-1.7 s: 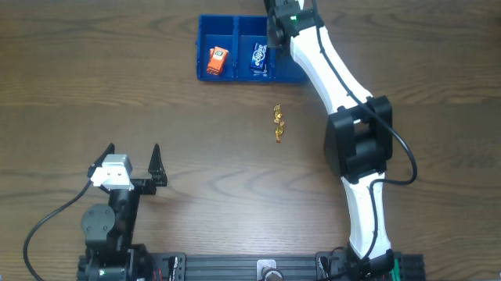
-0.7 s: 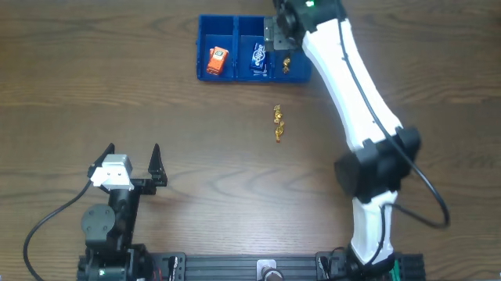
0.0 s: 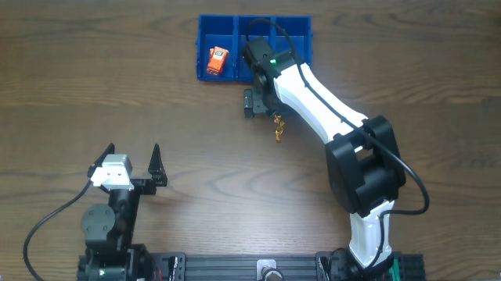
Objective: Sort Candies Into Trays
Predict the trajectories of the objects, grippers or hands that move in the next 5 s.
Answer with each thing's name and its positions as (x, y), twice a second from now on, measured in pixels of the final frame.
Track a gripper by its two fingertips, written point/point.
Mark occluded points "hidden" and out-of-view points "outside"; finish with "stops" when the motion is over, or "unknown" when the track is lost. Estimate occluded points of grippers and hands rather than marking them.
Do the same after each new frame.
robot's right gripper: (256, 107)/(291, 106) (262, 113)/(296, 114) (263, 124)/(297, 125) (268, 126)/(289, 127) (276, 128)/(283, 129) (281, 129)/(286, 129) (284, 42)/(290, 42) (293, 21)/(299, 21) (292, 13)/(302, 14) (280, 18)/(308, 18) (262, 80)/(295, 78)

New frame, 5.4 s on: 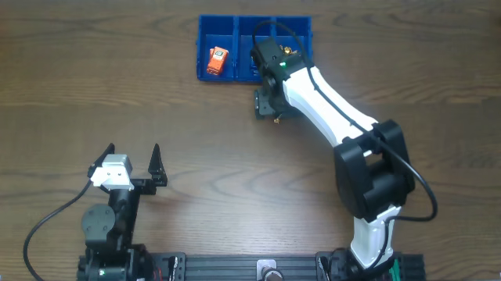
robot's right gripper: (264, 106)/(292, 105) (266, 118)/(291, 118) (266, 115)/(291, 119) (265, 102)/(289, 107) (271, 101)/(294, 107) (272, 103)/(294, 108) (274, 106)/(292, 111) (273, 107)/(289, 111) (275, 110)/(286, 113) (278, 111)/(284, 112) (292, 42)/(299, 44)

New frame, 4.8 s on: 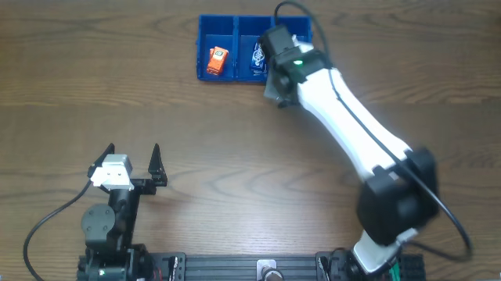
robot's right gripper: (283, 88)/(290, 90) outside/(301, 0) (294, 7)/(302, 7) (283, 6)/(315, 7) outside/(464, 9) (368, 117)/(419, 122) (374, 134)/(424, 140) (358, 137)/(405, 140) (352, 139)/(395, 141) stops

